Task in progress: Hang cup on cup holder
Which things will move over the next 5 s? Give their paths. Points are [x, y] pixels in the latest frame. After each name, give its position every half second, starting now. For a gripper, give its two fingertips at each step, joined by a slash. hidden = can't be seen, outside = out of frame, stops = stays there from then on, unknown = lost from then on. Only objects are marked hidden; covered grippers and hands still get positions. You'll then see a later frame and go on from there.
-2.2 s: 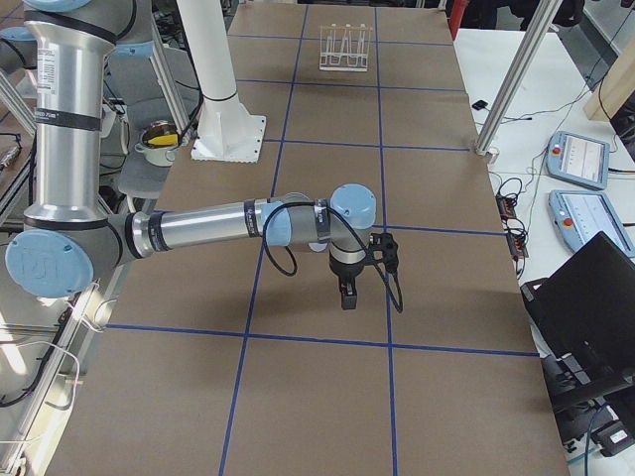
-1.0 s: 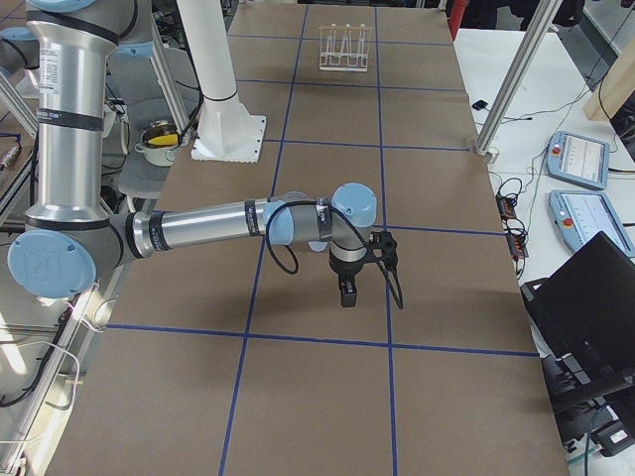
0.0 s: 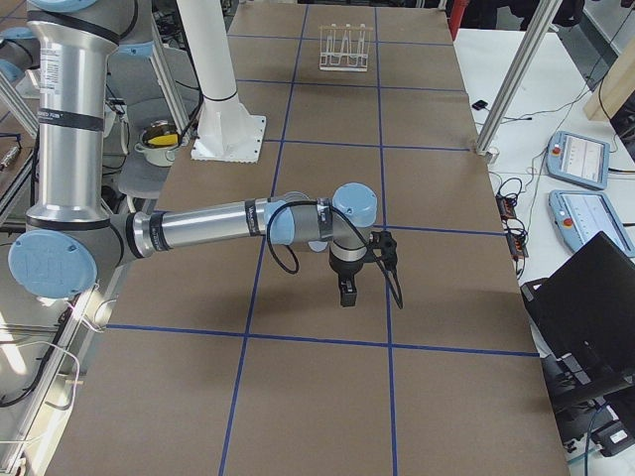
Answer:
light blue cup: [316, 234] [316, 234] [316, 234] [316, 234] [316, 234] [316, 234] [318, 232] [322, 223] hidden hidden hidden
robot's right gripper: [339, 271]/[345, 302] [338, 263]/[343, 295] [331, 233]/[336, 262] [318, 217]/[325, 242] [318, 221]/[325, 245] [314, 227]/[320, 250] [314, 236]/[317, 248] [325, 228]/[325, 229] [329, 214]/[329, 216] [347, 179]/[347, 180] [357, 135]/[356, 136]

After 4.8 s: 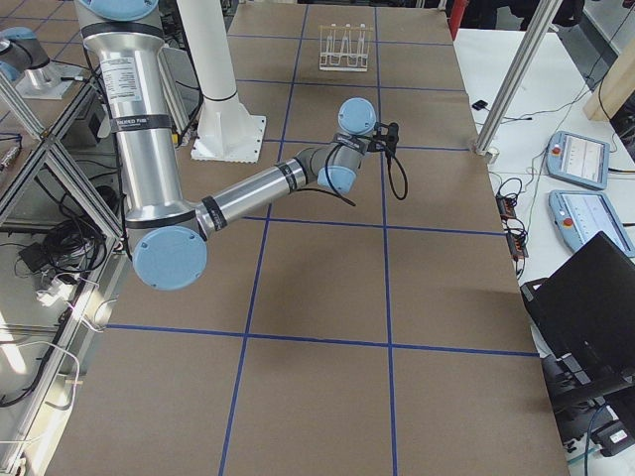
light blue cup: hidden hidden hidden [325, 50] [325, 39] [323, 32] stops
robot's left gripper: outside/[352, 5] [358, 16]/[358, 19] [351, 32]/[355, 27] [340, 46]/[345, 32] [331, 43]/[340, 21] [323, 39]/[335, 15] [318, 39]/[331, 15] stops
robot's right gripper: [357, 153]/[357, 154] [347, 110]/[347, 111] [332, 83]/[331, 84] [320, 62]/[320, 63] [318, 51]/[317, 52] [317, 47]/[317, 48] [314, 43]/[314, 44] stops

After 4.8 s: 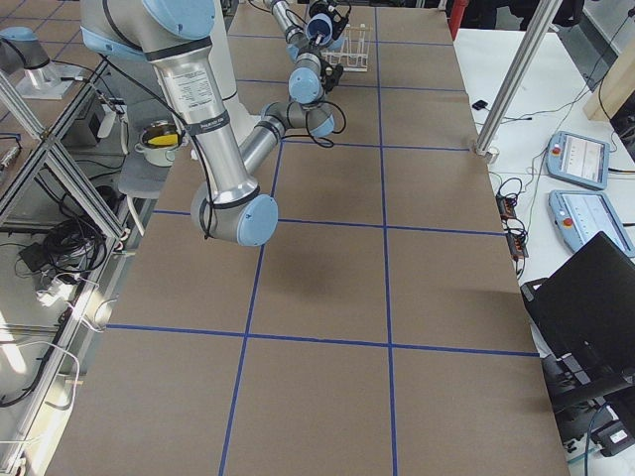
light blue cup: [319, 29] [323, 29] [327, 29] [341, 26] [365, 20] [387, 8] [383, 8] [374, 11] [365, 15] [365, 20] [364, 22]
robot's left gripper: [314, 37]/[327, 14] [315, 36]/[326, 18] [318, 36]/[328, 17] [335, 31]/[342, 10] [359, 23]/[365, 5] [382, 6]/outside [388, 0]/outside [375, 0]/[377, 5] [364, 6]/[365, 13] [364, 12]/[366, 19] [363, 13]/[364, 20]
robot's right gripper: [313, 41]/[312, 43] [319, 35]/[312, 50] [331, 33]/[320, 59] [342, 51]/[336, 80] [352, 85]/[350, 115] [368, 135]/[371, 166] [378, 190]/[387, 219] [377, 215]/[386, 243] [372, 227]/[382, 255] stops

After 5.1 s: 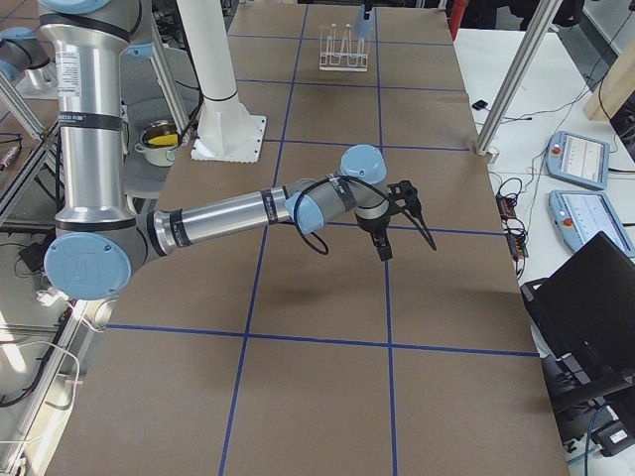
light blue cup: [364, 23] [363, 27] [363, 32] [362, 37] [361, 43] [360, 47] stops
robot's left gripper: [363, 14]/[364, 21] [364, 20]/[365, 27] [363, 23]/[364, 29] [361, 27]/[362, 33] [363, 32]/[363, 39] [363, 32]/[363, 40] [363, 29]/[363, 37] [366, 8]/[363, 17] outside outside outside/[350, 1]
robot's right gripper: [373, 228]/[384, 256] [373, 227]/[384, 256] [373, 227]/[384, 255] [373, 226]/[384, 254] [372, 226]/[383, 254] [372, 226]/[383, 254] [373, 226]/[384, 254] [378, 230]/[388, 257] [377, 242]/[385, 271] [357, 263]/[366, 293] [349, 268]/[355, 300]

